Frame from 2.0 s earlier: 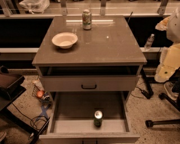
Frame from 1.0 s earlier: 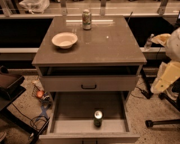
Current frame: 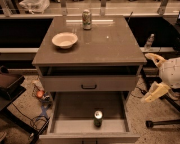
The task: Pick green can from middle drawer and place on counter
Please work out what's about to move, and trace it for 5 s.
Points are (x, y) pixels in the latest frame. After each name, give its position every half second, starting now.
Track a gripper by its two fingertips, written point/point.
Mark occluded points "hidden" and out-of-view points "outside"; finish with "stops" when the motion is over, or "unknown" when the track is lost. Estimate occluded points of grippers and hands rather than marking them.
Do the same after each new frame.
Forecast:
green can: (98, 118) (98, 118) (98, 118) (98, 118) (98, 118) (98, 118) (98, 118) (98, 118) (98, 118) (100, 114) (106, 101)
robot gripper: (145, 55)/(141, 101) (135, 70)/(131, 111) (124, 89)/(118, 126) (119, 96)/(113, 131) (117, 97)/(112, 132) (111, 99)/(106, 130) (104, 101)/(100, 129) (98, 106)/(95, 123) (96, 109)/(94, 120) (98, 105)/(96, 115) (104, 91)/(102, 102)

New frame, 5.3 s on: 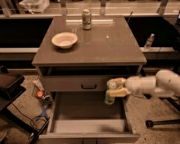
green can: (111, 93) (119, 75) (129, 60) (129, 51) (126, 46) (122, 41) (118, 36) (114, 34) (112, 33) stops
robot gripper: (108, 82)/(107, 93) (116, 64)/(114, 73) (127, 47)/(125, 55) (128, 39)/(124, 47) (125, 35)/(121, 42) (121, 30)/(117, 38) (116, 25)/(112, 33) (112, 23)/(108, 30) (110, 23)/(106, 30) (110, 25)/(106, 31) (109, 25)/(104, 33)

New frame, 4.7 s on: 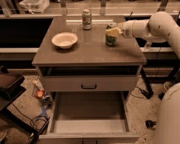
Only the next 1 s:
robot gripper: (109, 25)/(106, 32) (108, 25)/(103, 34) (107, 25)/(100, 36)

